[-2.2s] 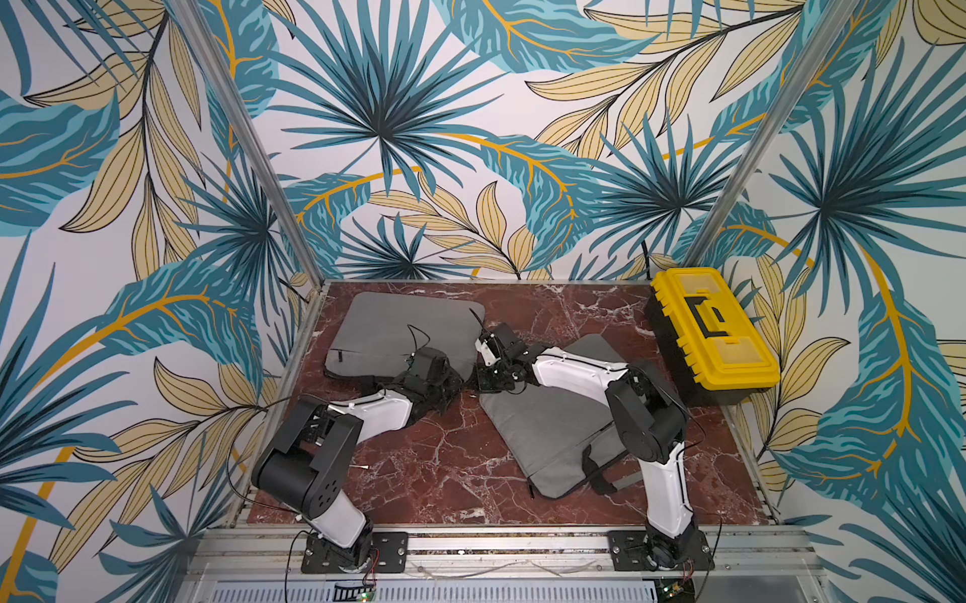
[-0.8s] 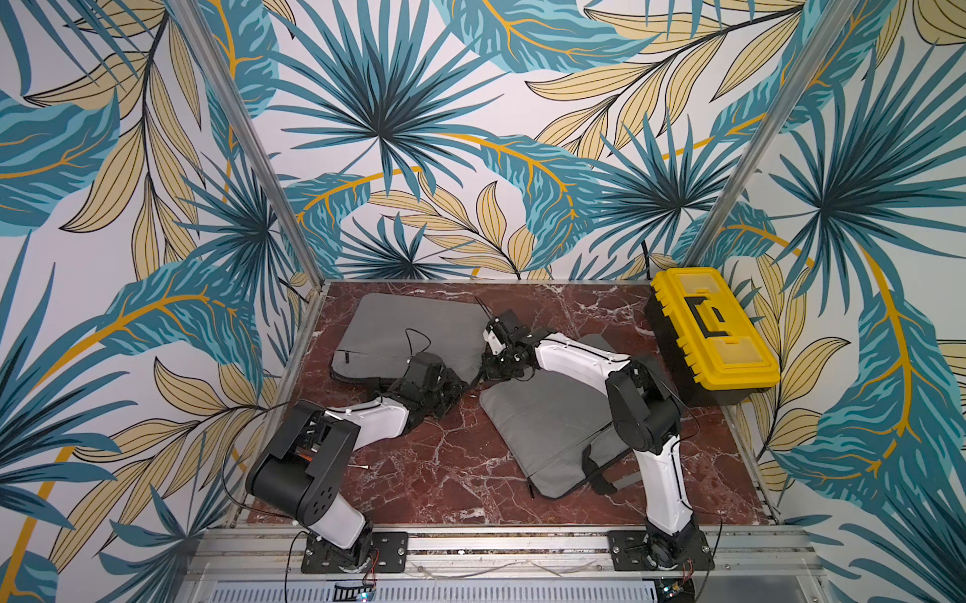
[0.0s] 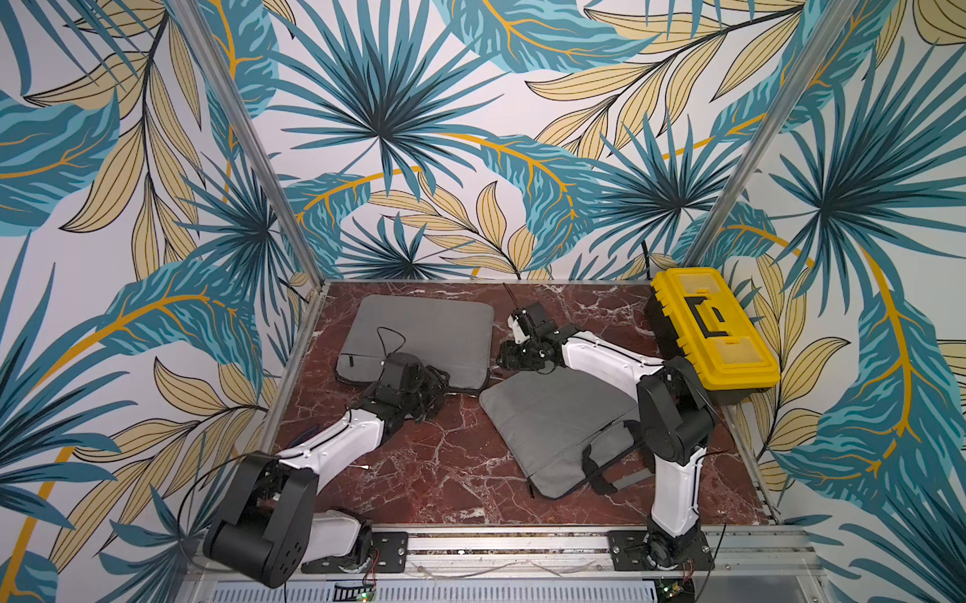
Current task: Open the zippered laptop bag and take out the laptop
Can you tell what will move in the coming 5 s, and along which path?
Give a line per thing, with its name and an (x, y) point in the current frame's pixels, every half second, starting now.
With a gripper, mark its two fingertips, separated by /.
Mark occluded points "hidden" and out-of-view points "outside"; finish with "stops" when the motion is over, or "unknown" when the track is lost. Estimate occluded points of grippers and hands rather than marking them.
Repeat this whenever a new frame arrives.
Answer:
robot's left gripper: (435, 392)/(447, 376) (371, 403)/(398, 379) (376, 397)/(398, 382) (383, 393)/(392, 386) (384, 378)/(384, 377) (385, 358)/(386, 357) (385, 356)/(386, 355) (380, 353)/(381, 352) (367, 354)/(378, 343) (347, 388)/(370, 356) (377, 412)/(390, 381)
robot's right gripper: (497, 362)/(513, 362) (491, 357)/(523, 359) (494, 354)/(527, 358) (495, 354)/(527, 357) (494, 360)/(526, 360) (456, 359)/(487, 342) (431, 383)/(456, 357) (437, 368)/(464, 344) (450, 338)/(451, 337) (447, 331)/(448, 330) (441, 327)/(443, 325)

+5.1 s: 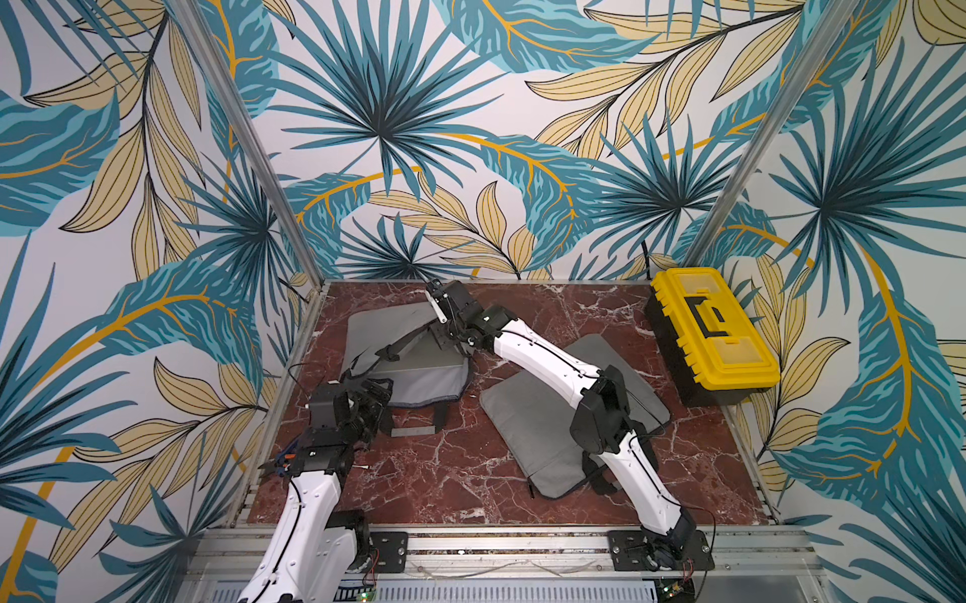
robot's left gripper: (381, 410)/(392, 382) (405, 395)/(411, 378) (409, 394)/(416, 378) (396, 384)/(402, 366) (400, 381)/(406, 360) (419, 404)/(424, 384) (419, 390)/(421, 375) (413, 387)/(416, 373) (414, 375)/(417, 361) (419, 366)/(422, 353) (421, 362)/(423, 354)

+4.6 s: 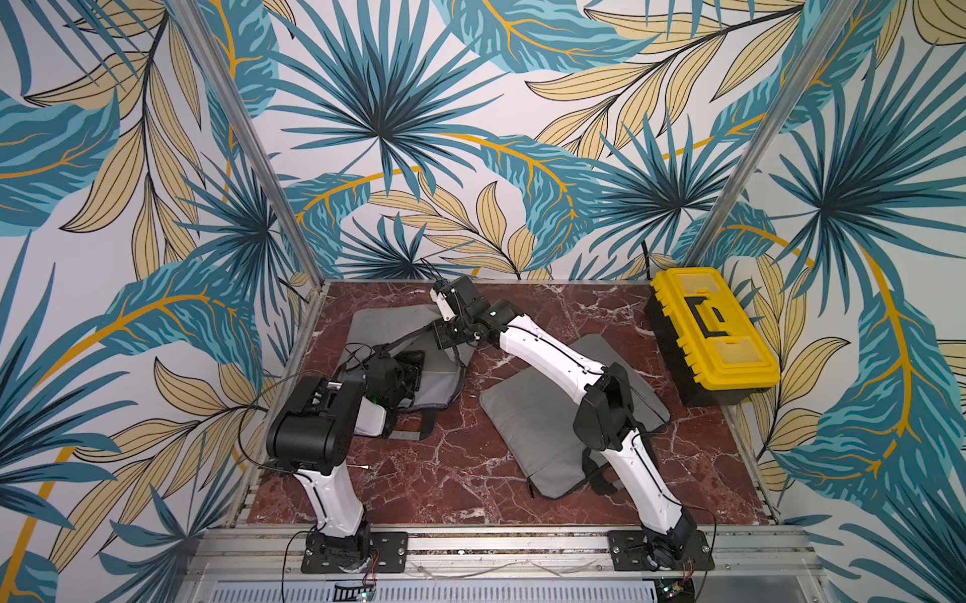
grey zippered laptop bag: (405, 357) (404, 357) (404, 354) (408, 344) (411, 326) (414, 319) stops
silver laptop: (408, 350) (408, 349) (408, 346) (413, 347) (419, 363) (412, 382) (400, 384) (385, 378) (375, 375) (374, 372) (374, 363)
robot's left gripper: (420, 366)/(422, 353) (421, 357)/(422, 351) (420, 354)/(422, 348) (421, 360)/(422, 354) (414, 379)/(415, 373) (401, 399)/(402, 395) (390, 399)/(392, 395) (375, 392)/(377, 388) (368, 394)/(369, 390) stops
robot's right gripper: (434, 334)/(437, 334) (433, 334)/(435, 333) (437, 334)/(439, 333) (447, 322)/(449, 322) (447, 312)/(448, 312) (451, 305)/(453, 305) (439, 316)/(455, 314) (445, 327)/(473, 323) (488, 328)/(500, 329) (496, 345)/(502, 346) (478, 330)/(484, 332)

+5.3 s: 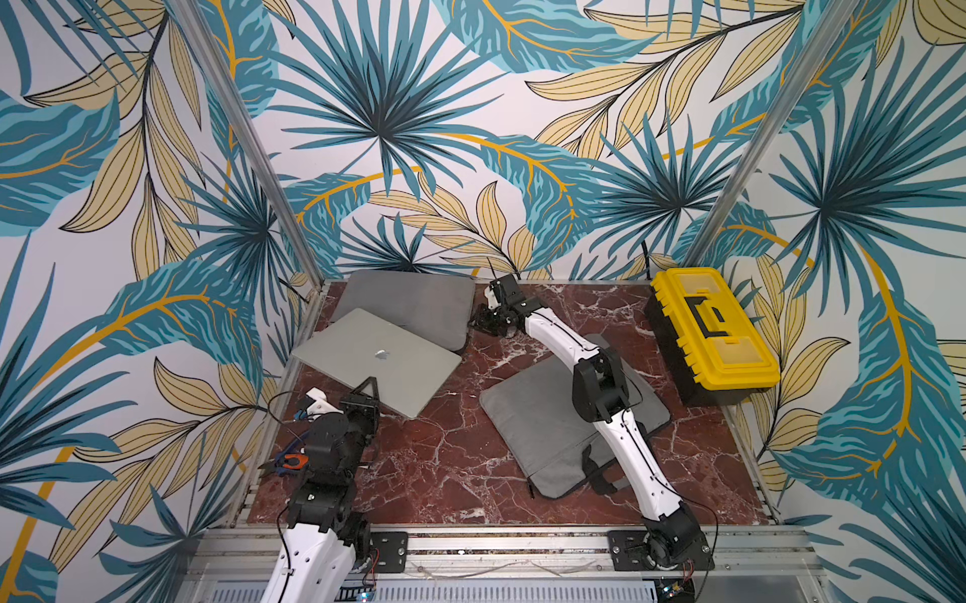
silver laptop: (377, 360) (385, 353) (403, 356) (423, 358) (424, 355) (403, 347) (380, 342) (365, 335) (357, 321) (360, 315) (361, 314)
robot's left gripper: (373, 382)/(373, 378) (379, 374)/(379, 370) (396, 377)/(396, 373) (405, 374)/(405, 370) (406, 372)/(406, 368) (392, 368)/(392, 365) (373, 366)/(373, 363) (362, 360)/(362, 356) (357, 344)/(357, 341) (364, 341)/(364, 338) (364, 340)/(364, 336)
robot's right gripper: (467, 324)/(475, 327) (472, 331)/(487, 337) (503, 314)/(520, 324) (493, 307)/(505, 322) (483, 323)/(491, 338) (467, 333)/(474, 348) (463, 322)/(470, 339) (448, 320)/(456, 338) (434, 323)/(442, 340) (418, 319)/(425, 334) (411, 312)/(415, 324)

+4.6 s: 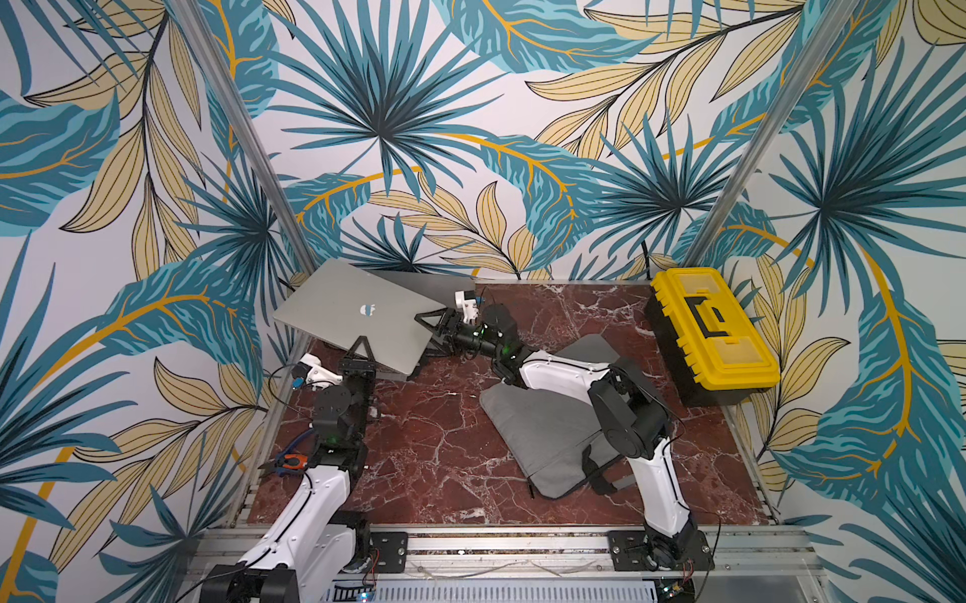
silver laptop: (362, 315) (362, 314) (365, 313) (367, 314) (373, 317) (386, 300) (407, 303) (433, 327) (446, 379) (456, 416) (458, 441)
robot's left gripper: (364, 341)/(364, 337) (365, 339)/(365, 336) (370, 338)/(370, 335) (371, 337)/(370, 334) (382, 344)/(378, 329) (390, 370)/(384, 346) (378, 384)/(379, 359) (324, 369)/(345, 342) (306, 354)/(342, 326) (323, 343)/(356, 315) (327, 345)/(356, 316)
robot's right gripper: (416, 317)/(422, 331) (409, 311)/(413, 322) (408, 313)/(411, 322) (409, 312)/(411, 318) (414, 314)/(415, 320) (428, 293)/(430, 298) (444, 296)/(446, 301) (468, 315)/(469, 320) (484, 365)/(486, 368) (489, 410)/(492, 411) (483, 419)/(487, 419)

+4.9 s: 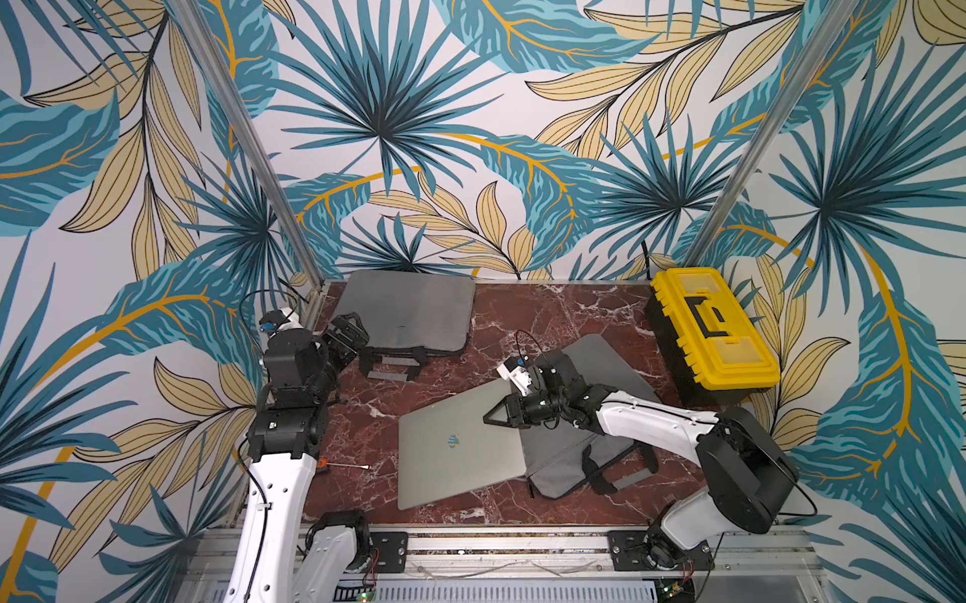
silver laptop: (460, 443) (444, 427) (435, 413) (423, 412) (413, 417) (414, 427) (420, 437) stops
grey bag with black handles: (571, 415) (571, 415) (571, 415) (571, 415) (571, 415) (571, 415) (571, 415) (580, 413) (595, 412) stops
robot's left gripper: (327, 345)/(356, 316) (334, 351)/(359, 321) (336, 356)/(361, 326) (337, 359)/(361, 329) (338, 361)/(362, 330) (338, 362)/(361, 330) (339, 362)/(362, 330) (341, 363)/(363, 331) (356, 363)/(377, 334) (445, 370)/(477, 358) (509, 378)/(540, 384)
robot's right gripper: (484, 420)/(488, 421) (475, 408)/(479, 409) (467, 398)/(471, 400) (451, 395)/(453, 396) (443, 400)/(446, 401) (446, 408)/(450, 410) (455, 423)/(468, 429) (460, 418)/(483, 423) (490, 404)/(520, 406) (572, 403)/(611, 416) (615, 432)/(655, 455)

